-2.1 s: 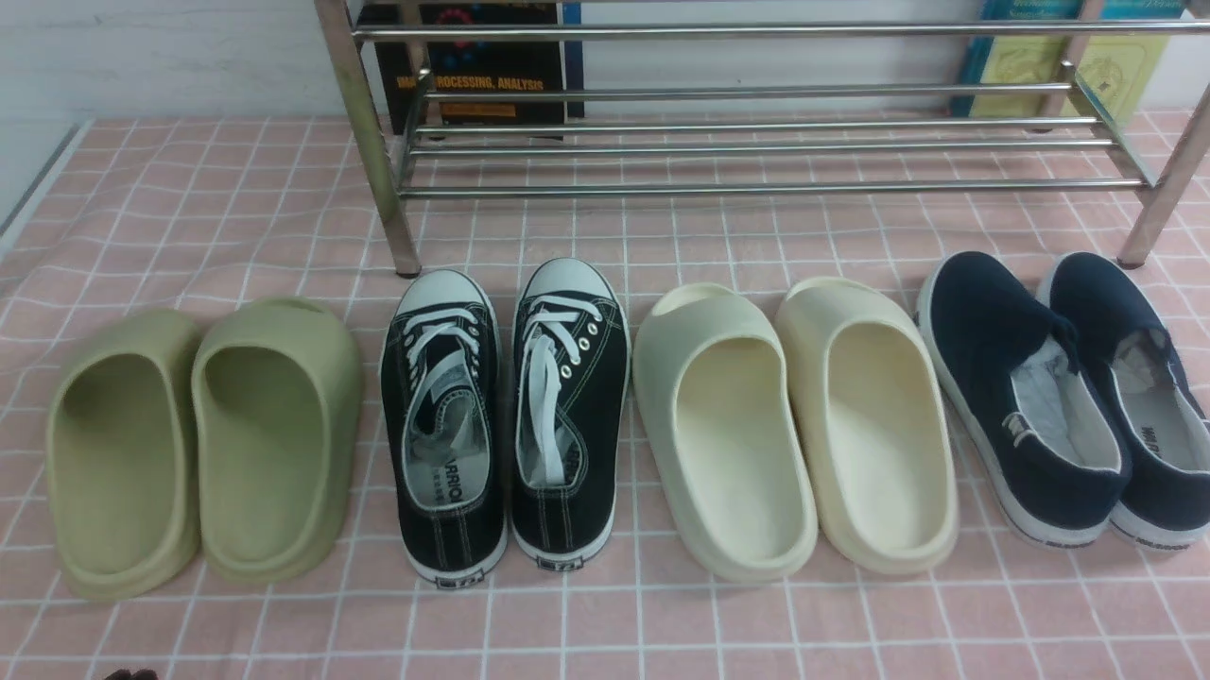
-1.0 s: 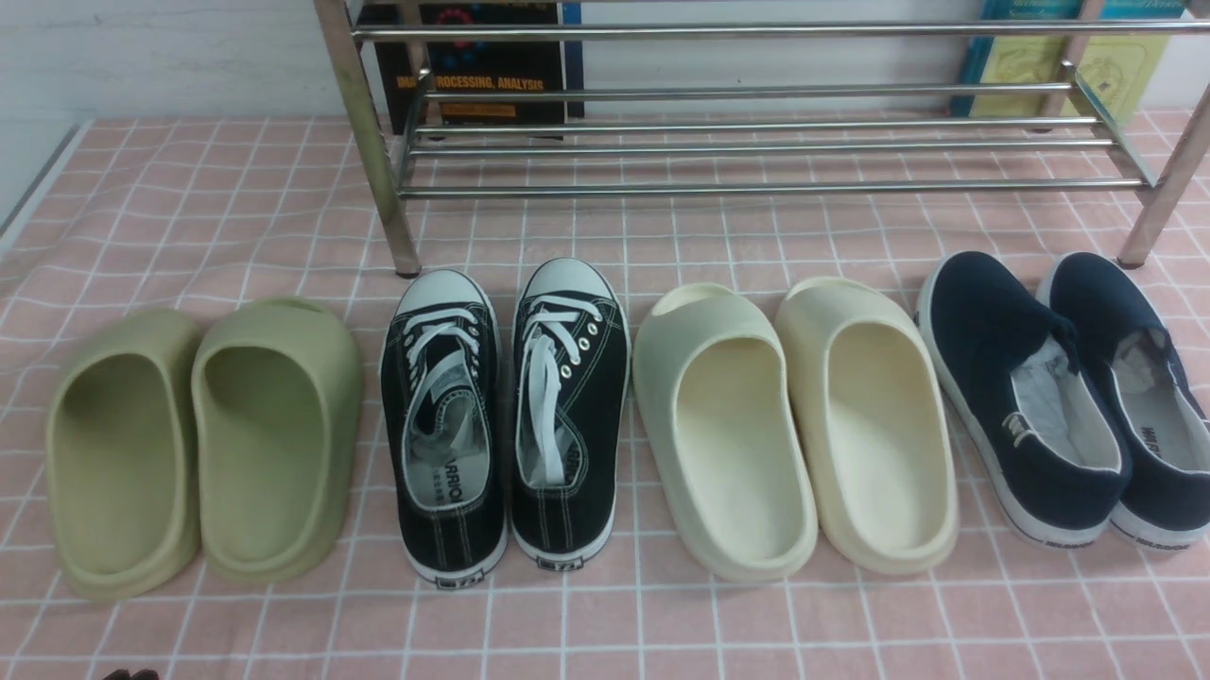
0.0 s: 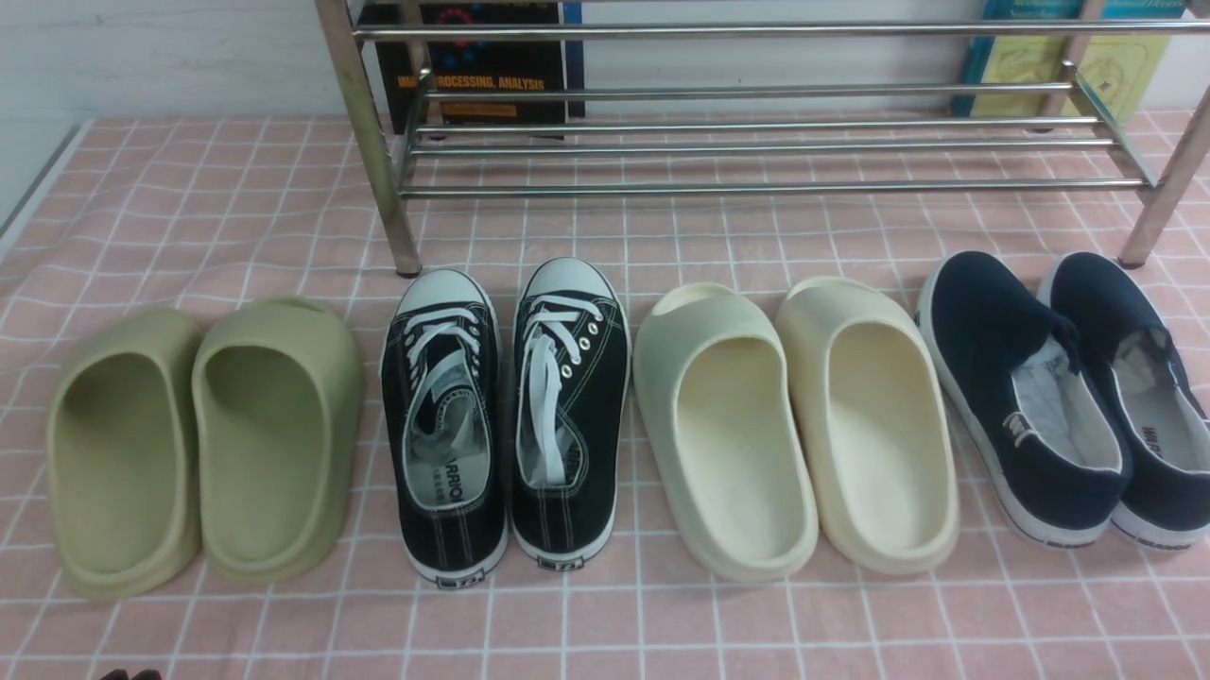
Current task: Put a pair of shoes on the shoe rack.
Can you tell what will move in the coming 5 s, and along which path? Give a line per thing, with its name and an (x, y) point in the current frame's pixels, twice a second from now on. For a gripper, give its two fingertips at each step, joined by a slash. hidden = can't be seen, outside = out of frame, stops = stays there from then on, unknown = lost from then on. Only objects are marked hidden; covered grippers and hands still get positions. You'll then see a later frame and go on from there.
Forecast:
navy slip-on shoe: (1023, 397) (1023, 397) (1023, 397) (1023, 397) (1023, 397) (1023, 397) (1023, 397) (1046, 359) (1052, 280) (966, 168) (949, 136)
robot's right gripper: outside outside outside outside (1121, 353)/(1164, 354) (1044, 404)/(1132, 393) (1001, 452)/(1009, 451) (1053, 371)/(1061, 369) (1041, 304)/(1049, 301) (946, 202)/(952, 199) (916, 159)/(922, 156)

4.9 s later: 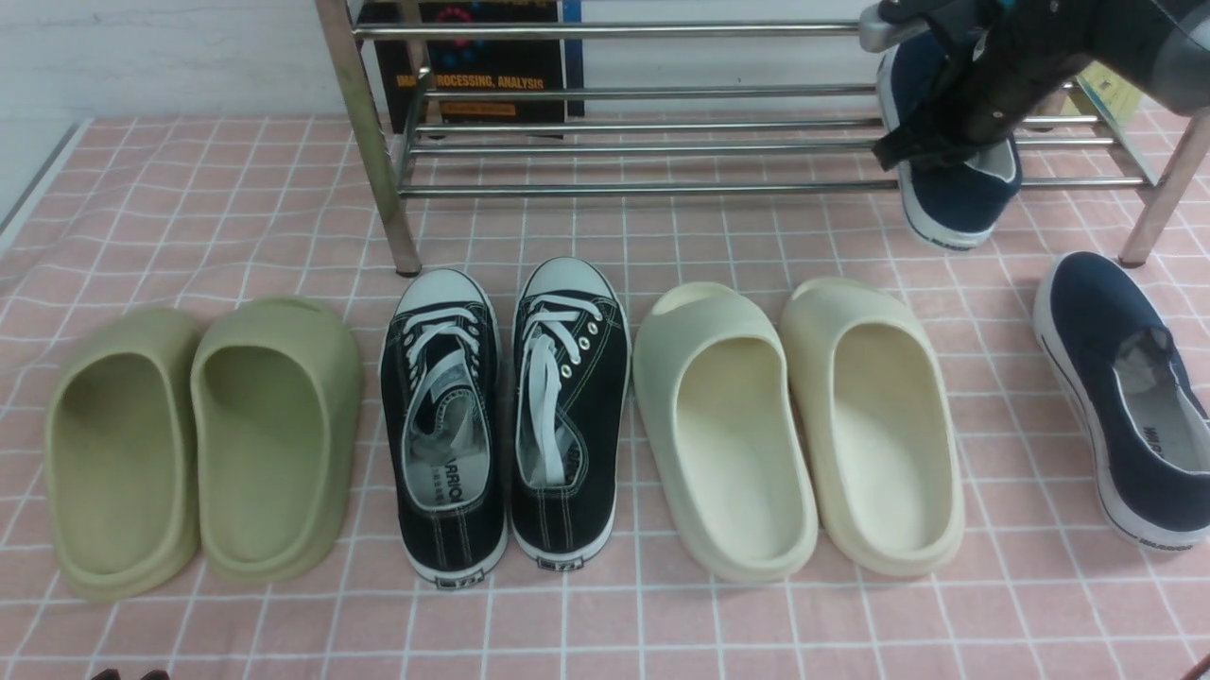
navy slip-on shoe: (1132, 399) (1132, 399) (1132, 399) (1132, 399) (1132, 399) (1135, 373) (1143, 310) (1150, 246) (1115, 170) (1102, 130) (1129, 110)
robot's right gripper: (917, 161)/(923, 158) (919, 150)/(935, 142) (963, 60)/(1019, 39) outside (1137, 402)/outside (1110, 437)/(1158, 434) (1135, 448)/(1143, 447) (1180, 334)/(1189, 333) (1127, 204)/(1134, 200) (1126, 139)/(1133, 135) (1144, 98)/(1152, 95)

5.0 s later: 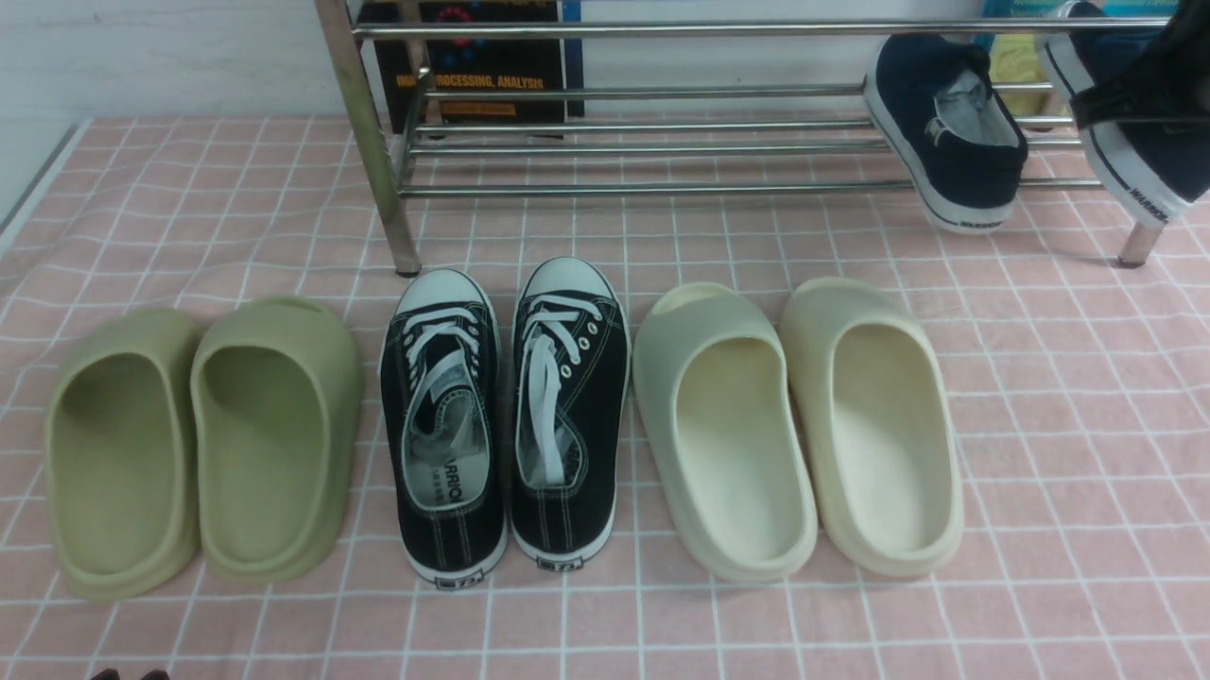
navy slip-on shoe: (1129, 110) (1083, 111) (1064, 108) stops
robot's right gripper: (1144, 98)/(1152, 95) (1062, 126)/(1067, 122) (1055, 143)/(1060, 139) (1070, 129)/(1076, 125) (1047, 156)/(1053, 153) (1092, 110)/(1152, 85) (1155, 132)/(1160, 131) (1157, 133)/(1157, 133) (1194, 208)/(1194, 208) (1128, 229)/(1128, 229) (1154, 157)/(1155, 157)

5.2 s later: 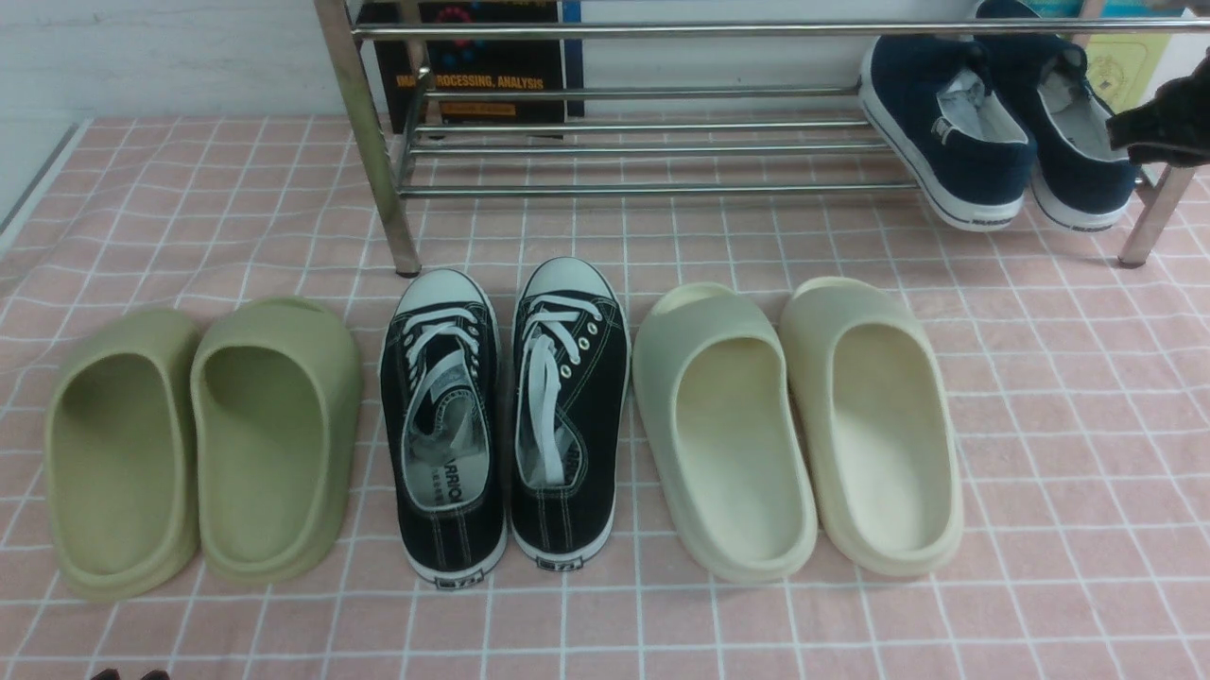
robot's right gripper: (1133, 147)/(1153, 144) (1051, 186)/(1078, 174) (1082, 167)/(1087, 163) (1077, 141)/(1082, 138) (1096, 104)/(1133, 80) outside outside outside outside outside outside

